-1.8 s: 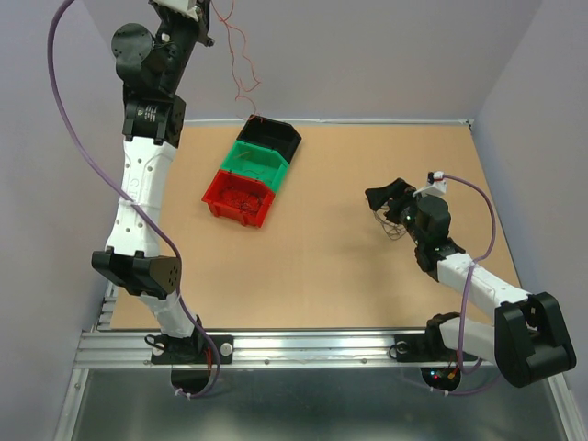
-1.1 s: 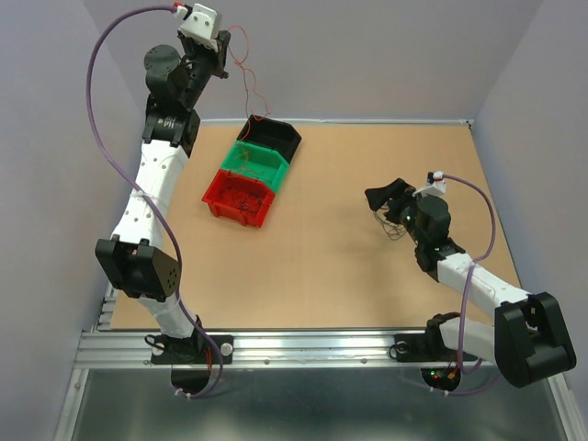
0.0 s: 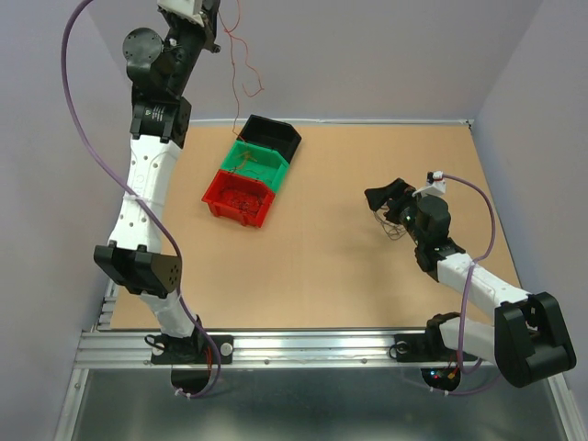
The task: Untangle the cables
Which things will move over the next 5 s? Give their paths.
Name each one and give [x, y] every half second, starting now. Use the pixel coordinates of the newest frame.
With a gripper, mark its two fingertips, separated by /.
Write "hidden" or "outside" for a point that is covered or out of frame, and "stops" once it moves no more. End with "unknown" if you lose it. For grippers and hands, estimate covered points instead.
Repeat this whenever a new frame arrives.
orange cable: [240, 78] [244, 100] [249, 121] [254, 142] [254, 159] [255, 166] [255, 166] [255, 166] [255, 166] hidden hidden
thin grey cable: [390, 222] [390, 222] [390, 222] [390, 222] [390, 222] [390, 222] [390, 222] [390, 222] [390, 222] [388, 217] [380, 212]
thin grey cable: [390, 222] [390, 222] [390, 222] [390, 222] [390, 222] [390, 222] [390, 222] [390, 222] [390, 222] [388, 217] [380, 212]
thin grey cable: [390, 222] [390, 222] [390, 222] [390, 222] [390, 222] [390, 222] [390, 222] [390, 222] [390, 222] [388, 217] [380, 212]
robot's left gripper: outside [229, 25]/[229, 25] [239, 89]/[239, 89] [240, 98]/[240, 98] [248, 136]/[248, 136] [256, 163]/[256, 163] [244, 163]/[245, 164] [240, 150]/[252, 166] [247, 137]/[267, 160] [253, 164]/[277, 184] [251, 156]/[277, 177]
robot's right gripper: [367, 190]/[387, 200] [366, 191]/[385, 201] [365, 192]/[384, 201] [364, 192]/[384, 201] [363, 193]/[382, 202] [362, 193]/[381, 201] [361, 194]/[380, 202] [361, 194]/[380, 203] [379, 199]/[399, 216] [383, 203]/[404, 221] [379, 212]/[379, 212]

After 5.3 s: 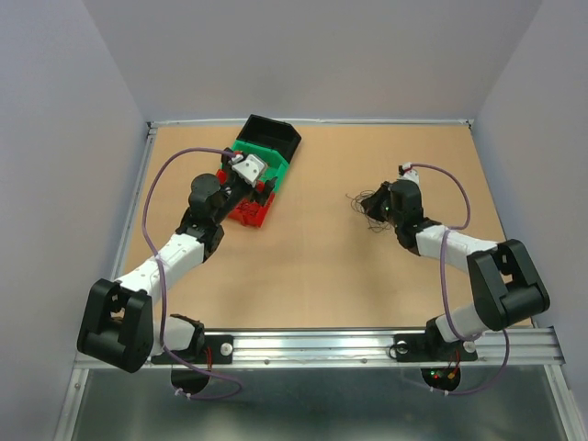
thin grey cable: [369, 210] [347, 202] [313, 226] [306, 231] [306, 231] [306, 230] [308, 229] [309, 226] [314, 204] [310, 200] [237, 184]
thin grey cable: [369, 210] [348, 202] [316, 227] [309, 232] [309, 232] [311, 231] [313, 230] [318, 226] [347, 203] [368, 202] [421, 204]
thin grey cable: [369, 210] [348, 202] [316, 227] [309, 232] [309, 232] [309, 232] [312, 231] [316, 229] [334, 208] [333, 208] [391, 209]
robot's left gripper: [251, 156]/[276, 177] [251, 157]/[276, 178] [271, 167]/[289, 194] [286, 185]/[299, 212] [288, 186]/[300, 209] [293, 193]/[302, 214] [303, 211]/[307, 223] [301, 216]/[301, 216] [285, 186]/[285, 186] [281, 183]/[281, 183] [232, 156]/[232, 156]
robot's right gripper: [363, 201]/[363, 201] [345, 197]/[345, 197] [322, 209]/[338, 201] [325, 213]/[340, 212] [312, 226]/[321, 226] [317, 220]/[317, 220] [318, 218]/[318, 218] [331, 211]/[331, 211] [384, 198]/[384, 198] [405, 199]/[405, 200] [438, 204]/[438, 204]

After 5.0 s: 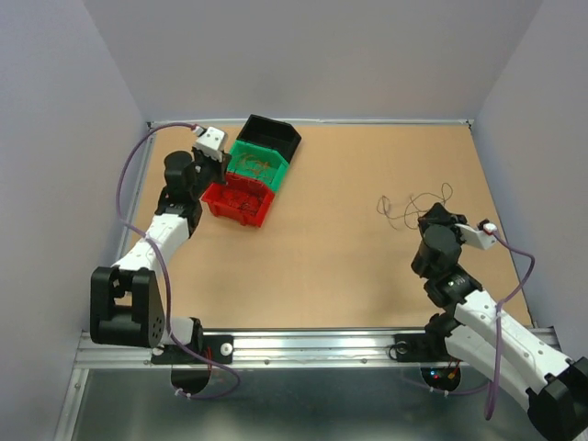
thin grey cable: [237, 184] [243, 167] [252, 113] [264, 113] [267, 140] stops
thin grey cable: [421, 204] [410, 214] [405, 220] [403, 220] [401, 220] [362, 217] [329, 219] [324, 225] [319, 231] [316, 231] [311, 225]
thin grey cable: [391, 209] [390, 220] [401, 226] [398, 227] [397, 227] [361, 222] [317, 226] [316, 233] [314, 241] [314, 241] [310, 235]
robot's left gripper: [232, 156]/[232, 156] [230, 138]/[230, 138] [232, 78]/[232, 78] [253, 82]/[253, 82] [260, 126]/[261, 126] [244, 115]/[262, 123] [289, 182]/[303, 201] [294, 184]/[306, 205] [305, 196]/[310, 209] [307, 209]/[307, 209] [305, 201]/[305, 201]
robot's right gripper: [438, 204]/[438, 204] [425, 209]/[425, 209] [419, 211]/[419, 211] [416, 212]/[416, 212] [411, 213]/[411, 213] [380, 205]/[380, 205] [337, 203]/[337, 203] [325, 213]/[325, 213] [320, 216]/[320, 216] [320, 216]/[322, 214] [316, 221]/[323, 217]

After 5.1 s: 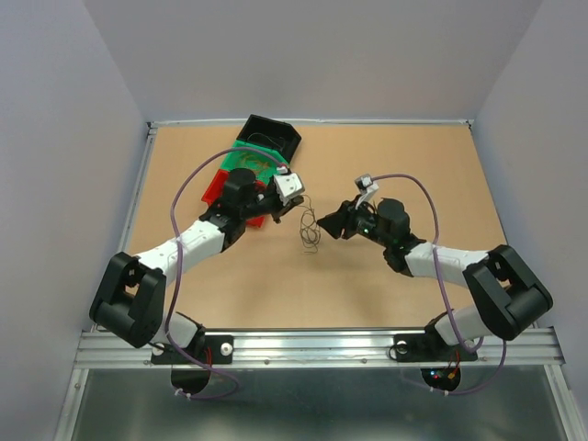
thin grey cable: [310, 224] [304, 219] [304, 219] [297, 214] [285, 210] [293, 214] [292, 228] [295, 227] [293, 205] [284, 113] [275, 84]
thin grey cable: [310, 234] [305, 228] [302, 226] [293, 229] [284, 233] [290, 227] [287, 242] [288, 242] [289, 242] [293, 238] [301, 229]
robot's left gripper: [303, 199]/[303, 199] [297, 195]/[297, 195] [302, 200]/[302, 200] [294, 188]/[294, 188] [278, 177]/[278, 177] [284, 186]/[284, 186] [289, 193]/[289, 193] [290, 197]/[290, 197] [289, 181]/[289, 181] [249, 51]/[249, 51] [270, 42]/[270, 42]
robot's right gripper: [316, 222]/[323, 218] [311, 227]/[317, 223] [307, 221]/[312, 219] [330, 209]/[330, 209] [325, 206]/[342, 206] [295, 225]/[309, 212] [293, 232]/[305, 219] [289, 236]/[300, 225] [281, 245]/[286, 241] [285, 241]/[287, 239] [297, 218]/[297, 218]

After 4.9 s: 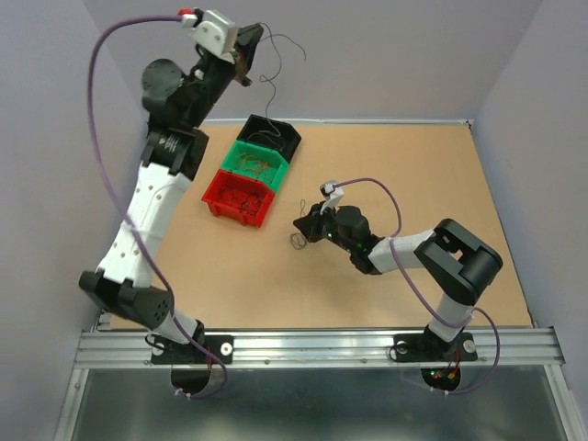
thin grey cable: [276, 75] [274, 117] [272, 137] [270, 139] stops
thin grey cable: [299, 230] [311, 225] [315, 223] [319, 223] [324, 217] [327, 215] [328, 217] [332, 217] [337, 213] [339, 213] [314, 184]
robot's left gripper: [260, 26]/[260, 26] [272, 101]/[272, 101] [254, 118]/[255, 119] [248, 123]/[263, 133] [281, 160]/[295, 176] [312, 209]/[318, 231] [322, 213]/[327, 237] [326, 211]/[331, 230] [322, 212]/[329, 232] [334, 219]/[336, 226] [318, 202]/[318, 202]
robot's right gripper: [294, 221]/[294, 221] [306, 212]/[306, 212] [307, 211]/[307, 211] [311, 213]/[311, 213] [315, 202]/[315, 202] [323, 201]/[323, 201] [319, 208]/[319, 208] [323, 206]/[323, 206] [333, 197]/[333, 197] [330, 198]/[330, 198] [325, 194]/[345, 198]

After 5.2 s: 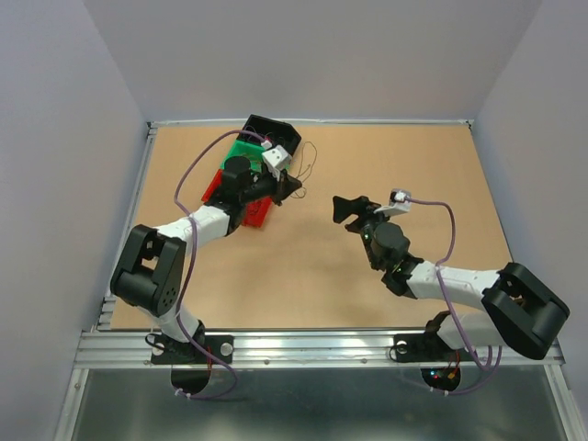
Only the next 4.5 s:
orange cable: [255, 166] [255, 166] [251, 174] [244, 190] [242, 195] [242, 195] [242, 195] [237, 195] stops
thin grey cable: [267, 141] hidden [267, 141] hidden [254, 169] hidden hidden [247, 167] stops
thin grey cable: [266, 138] hidden [266, 138] hidden [254, 167] hidden hidden [247, 165] stops
thin grey cable: [304, 172] [288, 137] [277, 140] hidden [256, 169] hidden hidden [251, 167] stops
black bin: [269, 138] [269, 138] [265, 146] [256, 160] [254, 166] [254, 166] [254, 166] [250, 166] stops
green bin: [254, 166] [254, 166] [250, 174] [242, 190] [240, 195] [240, 195] [240, 195] [237, 196] stops
red bin: [239, 198] [239, 198] [234, 207] [227, 224] [225, 230] stops
robot's left gripper: [302, 184]/[302, 184] [289, 128]/[289, 128] [263, 143]/[263, 143] [251, 164]/[251, 164] [251, 146]/[251, 146] [242, 160]/[242, 160] [235, 166]/[235, 166] [237, 137]/[241, 154] [217, 165]/[241, 191] [218, 211]/[244, 232]
robot's right gripper: [336, 195]/[356, 201] [341, 192]/[361, 199] [340, 193]/[360, 199] [339, 193]/[359, 199] [338, 194]/[358, 199] [338, 193]/[357, 198] [337, 194]/[356, 198] [335, 196]/[355, 199] [338, 199]/[365, 198] [338, 200]/[367, 198]

